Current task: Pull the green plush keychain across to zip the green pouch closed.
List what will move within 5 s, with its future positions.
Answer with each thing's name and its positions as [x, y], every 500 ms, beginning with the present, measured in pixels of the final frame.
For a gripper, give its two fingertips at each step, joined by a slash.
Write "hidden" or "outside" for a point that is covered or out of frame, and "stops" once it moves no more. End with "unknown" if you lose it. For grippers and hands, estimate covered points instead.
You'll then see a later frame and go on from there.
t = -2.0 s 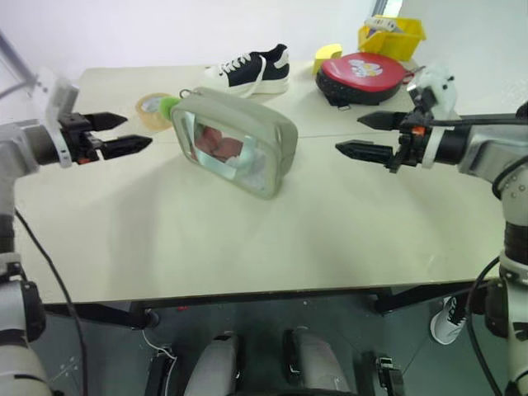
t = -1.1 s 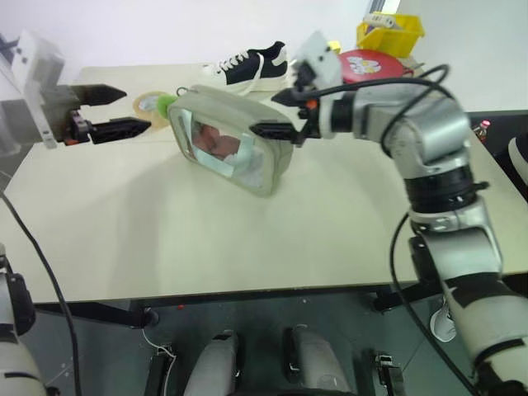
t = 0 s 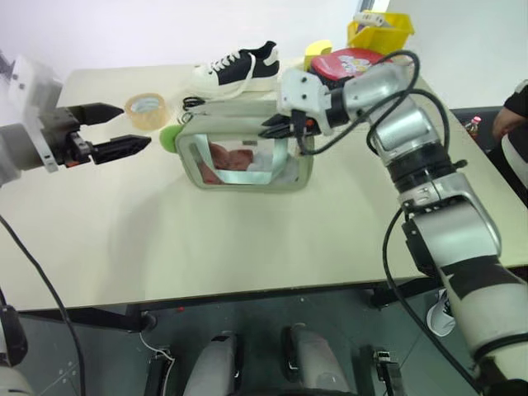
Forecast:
green zippered pouch: [244, 147] [238, 167] [241, 173] [250, 172] [250, 174] [251, 173] [247, 167] [250, 175] stops
green plush keychain: [173, 137] [161, 161] [163, 170] [174, 167] [175, 167] [174, 158] [169, 148] [172, 168] [171, 165] [177, 154] [195, 149]
left gripper: [125, 111]/[152, 139] [126, 107]/[153, 136] [133, 111]/[158, 140] [126, 127]/[151, 153] [148, 142]/[170, 168] [177, 163]/[182, 171] [172, 153]/[177, 160] [171, 167]/[179, 180] [165, 159]/[176, 174] [169, 151]/[174, 160] [172, 146]/[179, 163]
right gripper: [262, 125]/[258, 135] [260, 144]/[257, 153] [257, 144]/[258, 172] [307, 148]/[303, 185] [309, 158]/[304, 166] [306, 158]/[301, 165] [305, 160]/[300, 167] [310, 158]/[305, 165] stops

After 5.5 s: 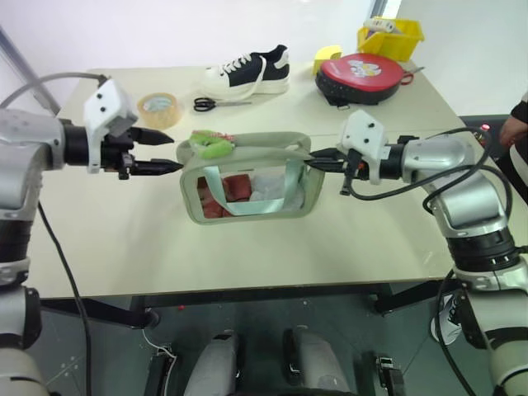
green plush keychain: [212, 144] [212, 143] [212, 142] [212, 140] [212, 141] [213, 142] [214, 139] [239, 118] [337, 104] [339, 147] hidden
left gripper: [175, 141]/[184, 166] [176, 153]/[186, 174] [182, 159]/[193, 176] [192, 169]/[198, 175] [193, 170]/[199, 176] [194, 172]/[200, 177] [196, 172]/[201, 178] stops
right gripper: [309, 153]/[304, 162] [308, 153]/[303, 161] [308, 153]/[303, 161] [308, 153]/[303, 162] [275, 141]/[269, 163] [240, 127]/[234, 164] [216, 128]/[211, 157] [242, 119]/[238, 126] [339, 104]/[334, 107] [334, 156]/[329, 160] [333, 162]/[325, 173]

